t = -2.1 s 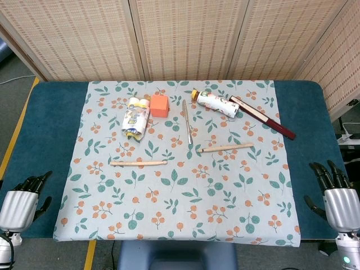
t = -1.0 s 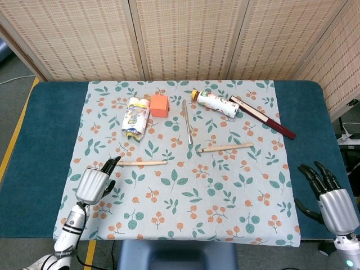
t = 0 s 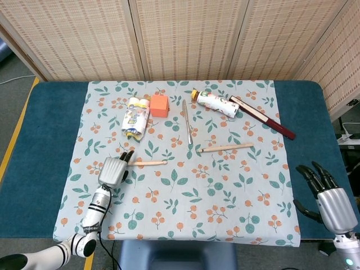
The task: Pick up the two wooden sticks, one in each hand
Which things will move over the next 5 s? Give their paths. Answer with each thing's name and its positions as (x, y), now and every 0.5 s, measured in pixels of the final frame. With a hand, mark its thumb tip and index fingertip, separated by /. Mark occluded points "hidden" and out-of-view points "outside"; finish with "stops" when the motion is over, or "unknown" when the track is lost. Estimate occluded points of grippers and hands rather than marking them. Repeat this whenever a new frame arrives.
wooden drumstick: (138, 163) (137, 163) (135, 162) (127, 159) (110, 153) (91, 150) (90, 151) (89, 152) (87, 153) (85, 154) (83, 155)
left robot hand: (127, 171)/(134, 151) (129, 170)/(132, 155) (129, 170)/(130, 157) (121, 168)/(122, 155) (102, 164)/(102, 153) (83, 164)/(82, 153) (82, 165)/(81, 155) (80, 166)/(79, 156) (79, 167)/(78, 157) (77, 168)/(76, 158) (76, 169)/(75, 159)
right robot hand: (294, 200)/(296, 168) (293, 201)/(295, 168) (293, 201)/(294, 168) (293, 198)/(294, 166) (289, 187)/(288, 159) (278, 170)/(273, 151) (264, 156)/(259, 142) (250, 152)/(246, 141) (243, 151)/(238, 142) (241, 151)/(237, 143) (240, 151)/(236, 144)

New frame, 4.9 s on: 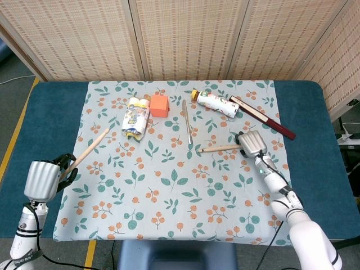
wooden drumstick: (83, 155) (82, 156) (80, 156) (82, 155) (95, 151) (131, 153) (147, 165) (136, 166) (102, 165) (95, 179) (103, 196)
wooden drumstick: (226, 148) (226, 149) (229, 148) (230, 144) (218, 146) (193, 159) (183, 154) (195, 148) (226, 143) (238, 149) (240, 151)
left robot hand: (76, 169)/(75, 159) (75, 169)/(74, 160) (74, 170)/(73, 160) (75, 169)/(74, 159) (88, 164)/(87, 155) (122, 166)/(121, 156) (136, 175)/(135, 167) (126, 175)/(124, 168) (92, 172)/(91, 166) (86, 178)/(89, 159) (76, 182)/(77, 153)
right robot hand: (241, 151)/(237, 143) (237, 151)/(234, 145) (240, 150)/(238, 144) (240, 147)/(239, 141) (229, 149)/(228, 144) (208, 161)/(207, 155) (197, 157)/(196, 151) (209, 151)/(209, 145) (239, 148)/(239, 142) (250, 153)/(248, 144) (251, 159)/(246, 135)

